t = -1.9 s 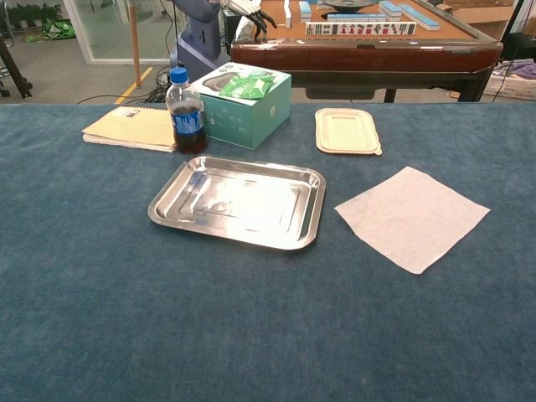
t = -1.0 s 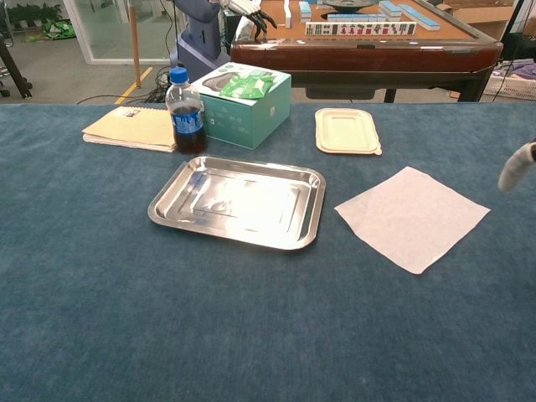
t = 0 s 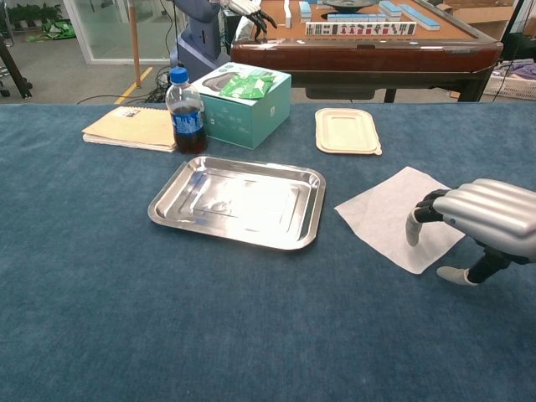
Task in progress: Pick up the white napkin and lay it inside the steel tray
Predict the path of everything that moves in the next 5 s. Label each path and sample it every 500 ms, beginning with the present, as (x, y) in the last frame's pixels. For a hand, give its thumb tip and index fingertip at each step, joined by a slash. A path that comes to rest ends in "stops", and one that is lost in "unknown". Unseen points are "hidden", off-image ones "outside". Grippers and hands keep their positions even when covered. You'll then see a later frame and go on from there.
white napkin: (412, 218) (412, 218) (409, 214) (404, 208) (403, 200) (406, 182) (399, 157) (383, 138) (353, 142) (328, 152) (316, 136)
silver five-fingered robot hand: (439, 271)/(413, 243) (426, 270)/(404, 243) (418, 265)/(398, 243) (406, 251)/(390, 234) (404, 231)/(401, 223) (415, 189)/(413, 183) (403, 145)/(401, 137) (376, 111)/(374, 101) (331, 111)/(331, 104) (305, 126)/(306, 118) (294, 91)/(294, 82)

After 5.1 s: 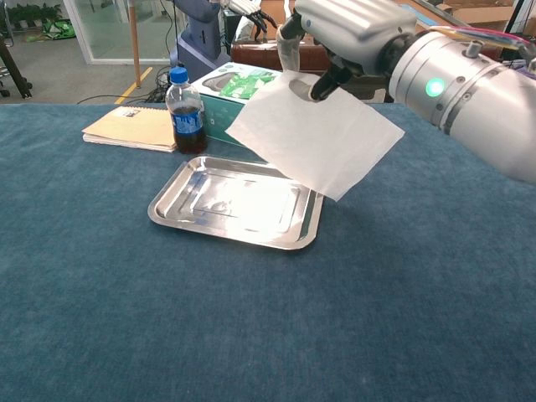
white napkin: (314, 133) (292, 116) (283, 129) (267, 147) (257, 162) (259, 171) (259, 180) (247, 196) (239, 205) stops
silver five-fingered robot hand: (291, 84)/(291, 75) (267, 72)/(269, 62) (255, 90)/(258, 81) (231, 128)/(231, 120) (220, 161)/(218, 154) (230, 182)/(222, 170) (245, 195)/(220, 164) (233, 208)/(192, 160) (224, 218)/(173, 168) (213, 209)/(175, 187) (213, 204)/(191, 205)

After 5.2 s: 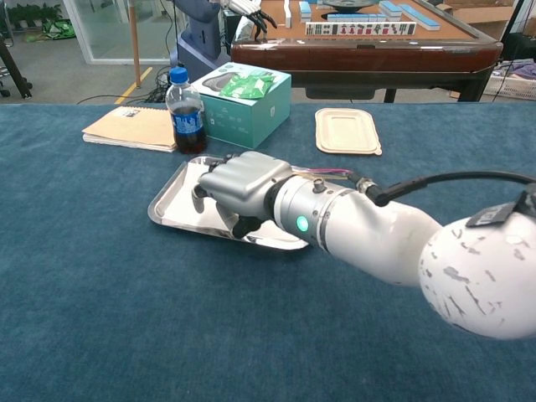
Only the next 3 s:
silver five-fingered robot hand: (219, 206)/(200, 211) (221, 209)/(206, 214) (217, 210)/(204, 214) (216, 203)/(203, 206) (242, 171)/(222, 168) (398, 122)/(365, 100) outside

